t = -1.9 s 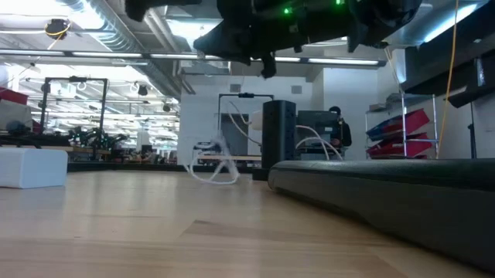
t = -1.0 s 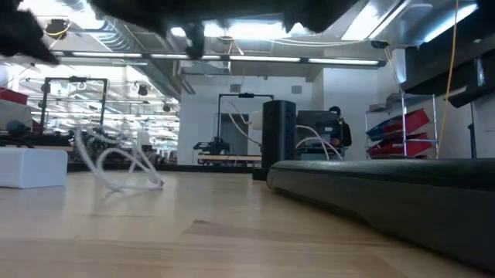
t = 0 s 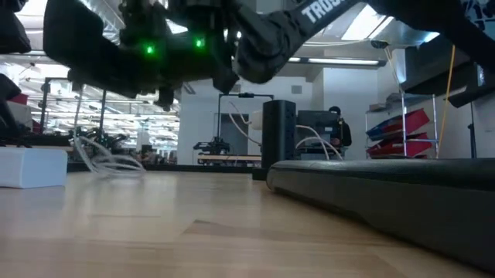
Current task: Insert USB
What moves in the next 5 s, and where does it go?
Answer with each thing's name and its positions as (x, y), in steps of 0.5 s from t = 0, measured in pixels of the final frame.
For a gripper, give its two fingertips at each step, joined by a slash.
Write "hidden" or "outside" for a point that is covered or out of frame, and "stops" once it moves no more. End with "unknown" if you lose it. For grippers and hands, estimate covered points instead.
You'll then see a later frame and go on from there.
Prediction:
white USB cable: (102, 153) (108, 165) (112, 172) stops
robot's left gripper: (14, 133)/outside outside outside outside (4, 140)/outside outside outside outside outside outside (18, 132)/outside
robot's right gripper: (73, 77)/(73, 77) (52, 96)/(52, 96) (45, 123)/(45, 123) (50, 132)/(50, 132) (53, 132)/(53, 132) (53, 132)/(53, 132) (52, 132)/(52, 132) (48, 132)/(48, 132) (42, 129)/(42, 129) (45, 133)/(45, 133) (46, 134)/(46, 134)

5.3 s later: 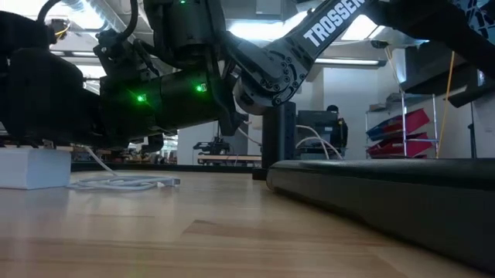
white USB cable: (114, 175) (113, 175) (114, 175) (118, 175) (123, 175) (129, 175) (131, 175) (130, 175) (135, 175) (139, 176) (139, 176)
white power strip: (32, 168) (30, 168) (32, 168) (36, 168) (38, 168) (42, 168) (42, 168) (42, 168) (45, 168) (49, 167) (52, 167)
robot's left gripper: (18, 141)/outside (23, 156)/outside (39, 153)/outside (40, 153)/(2, 158) (40, 153)/(4, 157) (37, 153)/(1, 158) (36, 154)/outside (36, 154)/outside (38, 153)/(3, 159) (66, 151)/(41, 156) (67, 152)/(42, 157)
robot's right gripper: (45, 135)/(45, 135) (36, 133)/(36, 133) (48, 137)/(49, 137) (46, 141)/(47, 141) (58, 146)/(59, 146) (63, 143)/(64, 143) (67, 134)/(67, 134) (64, 117)/(65, 117) (76, 121)/(76, 121) (81, 134)/(82, 134) (81, 135)/(81, 135)

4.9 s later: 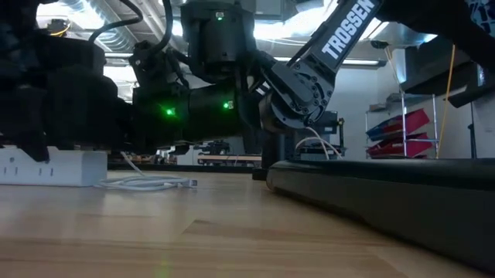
robot's right gripper: (83, 134)/(83, 134) (81, 129)/(82, 129) (83, 139)/(83, 139) (80, 137)/(80, 137) (87, 138)/(87, 138) (79, 138)/(79, 138) (77, 144)/(77, 144) (77, 146)/(77, 146) (81, 155)/(81, 155) (83, 160)/(83, 160) (75, 159)/(75, 159)

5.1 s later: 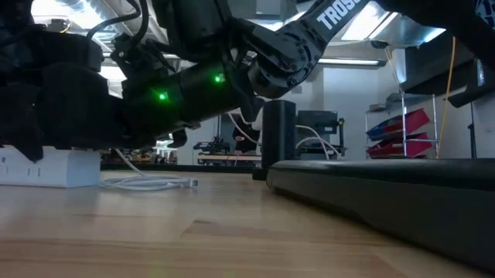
white USB cable: (140, 175) (138, 174) (136, 173) (133, 172) (131, 170) (126, 170) (121, 171) (116, 171) (114, 170) (122, 172) (131, 173)
white power strip: (48, 168) (49, 168) (50, 168) (49, 168) (46, 168) (42, 168) (38, 168) (36, 168) (37, 168) (41, 166) (46, 165)
robot's left gripper: (70, 151)/(45, 155) (72, 150)/(46, 155) (72, 150)/(46, 155) (71, 150)/(46, 156) (66, 152)/(32, 157) (64, 148)/(26, 153) (33, 114)/outside (26, 137)/outside (24, 148)/outside (18, 157)/outside (24, 158)/outside
robot's right gripper: (77, 162)/(77, 162) (71, 152)/(88, 152) (64, 129)/(84, 130) (88, 103)/(105, 103) (103, 115)/(103, 115) (95, 116)/(95, 115) (60, 80)/(60, 80) (74, 123)/(74, 123) (70, 113)/(70, 113) (68, 113)/(68, 113) (86, 119)/(86, 119)

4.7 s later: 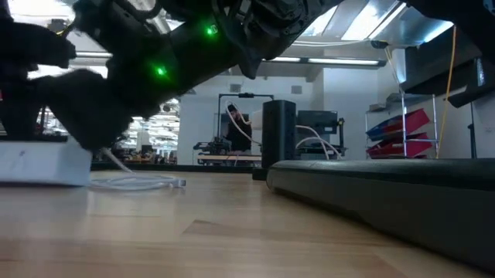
white USB cable: (126, 173) (134, 173) (139, 173) (140, 173) (140, 172) (140, 172) (140, 171) (142, 171) (152, 171) (162, 172) (169, 173)
white power strip: (43, 164) (47, 166) (50, 167) (50, 168) (51, 168) (51, 168) (52, 168) (54, 168) (59, 169) (65, 169) (68, 169)
robot's left gripper: (18, 156)/outside (29, 161)/outside (37, 160)/(9, 162) (38, 159)/(11, 162) (42, 158)/(15, 160) (42, 158)/(14, 160) (42, 158)/(16, 161) (43, 158)/(16, 161) (54, 158)/(30, 160) (76, 164)/(56, 167) (76, 164)/(56, 167)
robot's right gripper: (76, 121)/(76, 121) (89, 121)/(89, 121) (96, 128)/(96, 128) (94, 138)/(94, 138) (91, 158)/(91, 158) (92, 102)/(92, 102) (82, 116)/(97, 120) (92, 120)/(103, 124) (88, 126)/(102, 131) (110, 135)/(122, 137) (118, 126)/(130, 129)

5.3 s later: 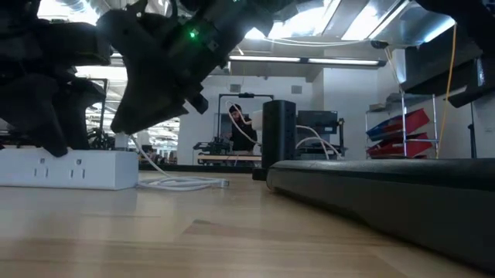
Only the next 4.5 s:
robot's right gripper: (116, 128)/(124, 130) (118, 138)/(119, 139) (124, 141)/(124, 141) (121, 142)/(121, 142) (116, 145)/(116, 145) (116, 145)/(116, 145) (116, 152)/(116, 152) (118, 151)/(118, 151) (113, 145)/(113, 145) (122, 149)/(122, 149)

